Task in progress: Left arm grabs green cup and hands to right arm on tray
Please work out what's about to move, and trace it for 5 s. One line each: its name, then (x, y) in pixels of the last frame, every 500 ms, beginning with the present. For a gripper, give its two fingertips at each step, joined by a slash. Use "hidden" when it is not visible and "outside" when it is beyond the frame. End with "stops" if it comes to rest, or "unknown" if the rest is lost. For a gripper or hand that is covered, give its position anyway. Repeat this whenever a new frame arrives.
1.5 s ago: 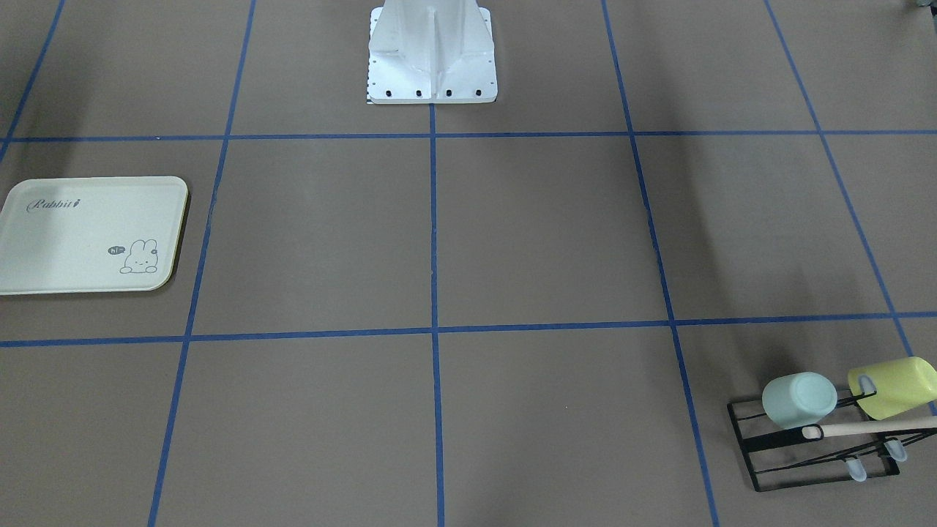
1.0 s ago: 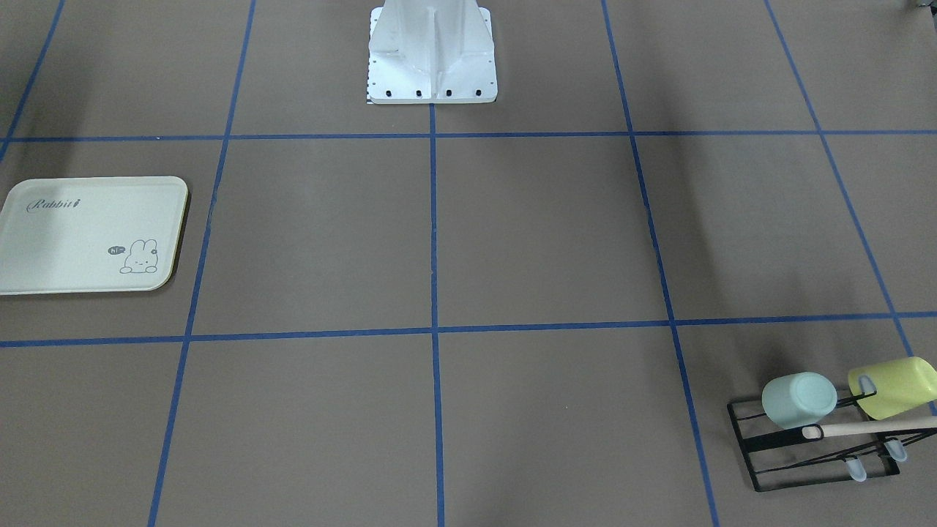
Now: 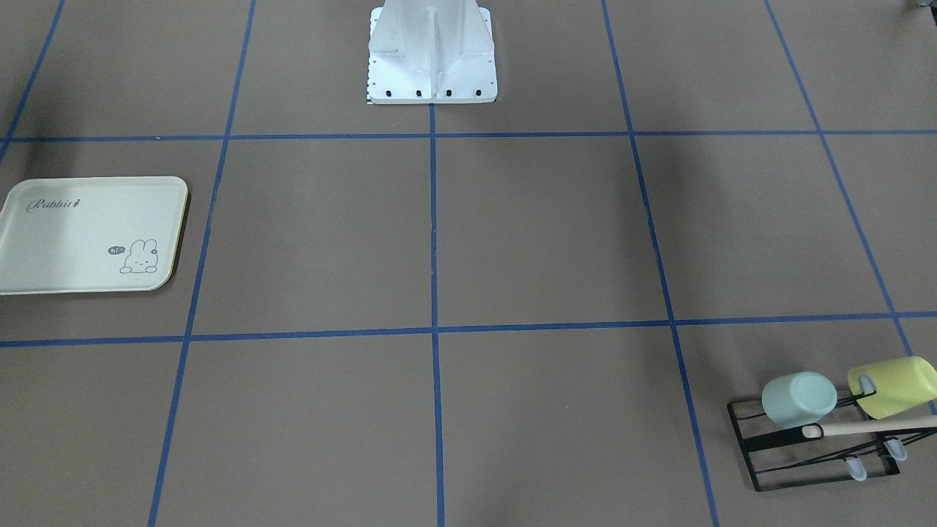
pale green cup: (798, 400) (798, 400) (798, 400) (798, 400) (798, 400) (799, 400) (801, 400) (803, 401) (818, 371) (836, 336) (827, 318)
robot's left gripper: outside outside outside/(900, 325) (877, 361)/(808, 343) (849, 388)/(779, 378) (845, 404)/(775, 397) (840, 405)/(774, 399) (833, 406)/(784, 401) (851, 403)/(799, 396) (872, 345)/(815, 338) (870, 313)/(812, 308)

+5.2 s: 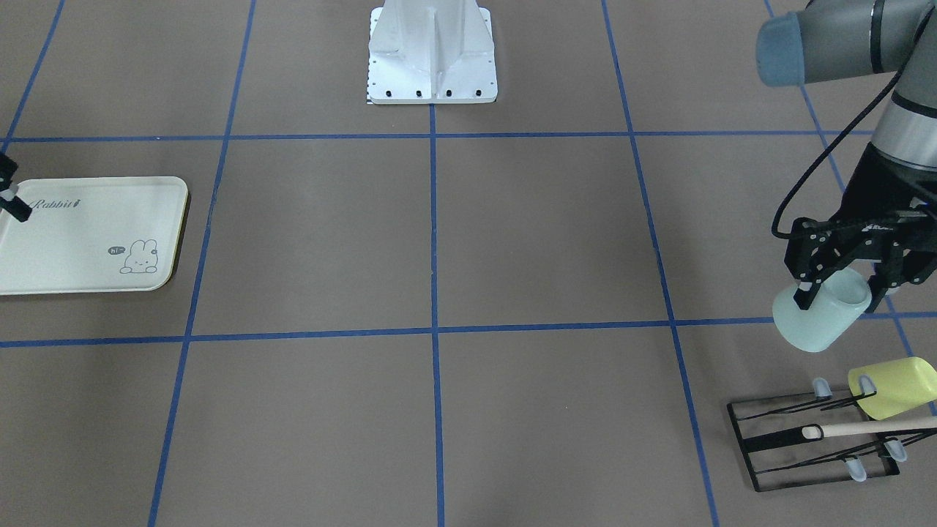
pale green cup: (821, 310) (723, 269) (632, 174) (541, 73) (492, 30) (453, 1) (436, 0) hidden hidden hidden (417, 0)
robot's left gripper: (860, 309)/(803, 306) (767, 275)/(721, 267) (644, 184)/(608, 163) (571, 97)/(545, 56) (508, 47)/outside (481, 11)/outside outside outside outside outside outside
robot's right gripper: (26, 218)/outside (131, 192)/(78, 228) (212, 140)/(182, 193) (286, 23)/(288, 104) outside/(378, 16) outside outside outside outside outside outside

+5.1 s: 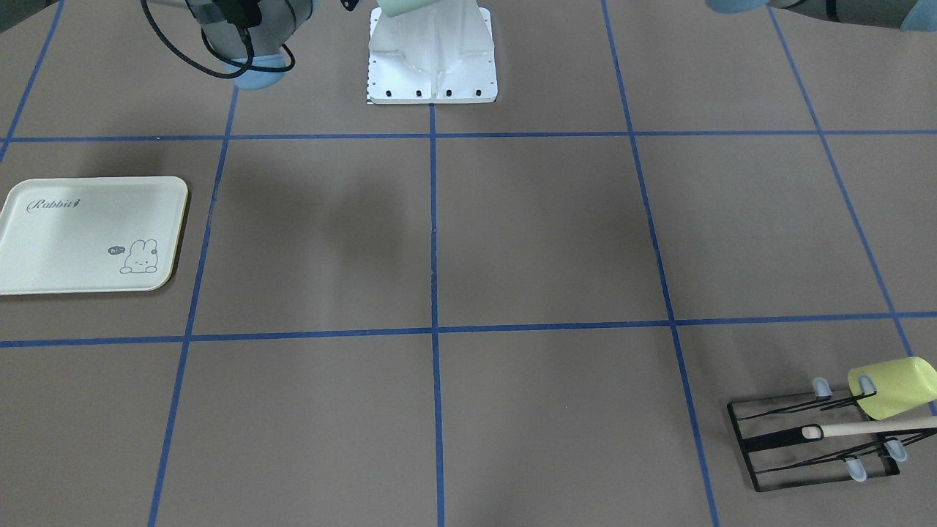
pale green cup: (417, 0) (411, 0) (391, 72) (370, 153) (289, 181) (183, 186) (89, 190) (41, 190) (6, 195) (21, 212) (42, 225)
robot's left gripper: outside outside (465, 0)/outside (476, 55)/outside (536, 147)/(494, 108) (668, 226)/(613, 213) (857, 243)/(791, 230) outside/(914, 203) outside outside outside
robot's right gripper: outside outside outside (382, 123)/(381, 125) (314, 204)/(312, 205) (207, 208)/(204, 208) (116, 183)/(113, 183) (39, 171)/(36, 172) (23, 190)/(20, 190) (38, 210)/(35, 210) (75, 227)/(72, 227)

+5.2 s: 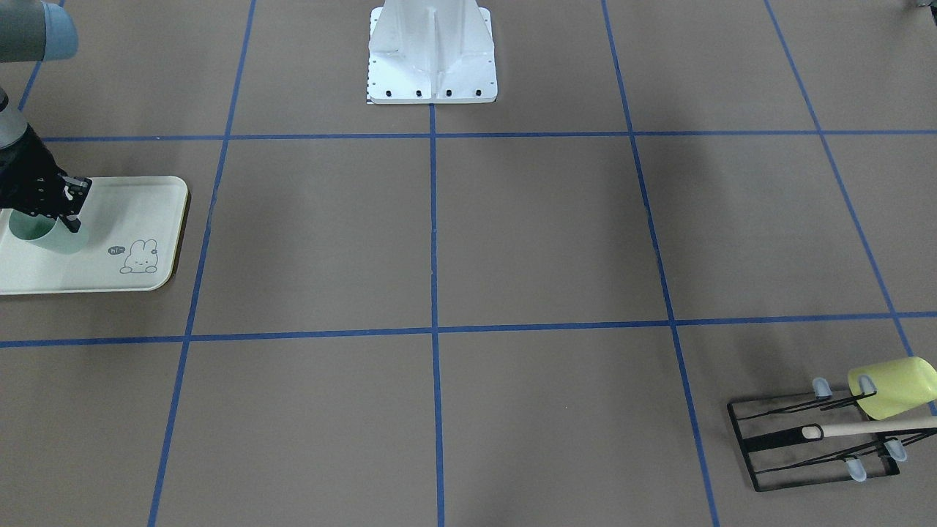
robot's right gripper: (76, 229)/(74, 229) (89, 230)/(75, 231) (95, 212)/(35, 219) outside outside outside outside stops

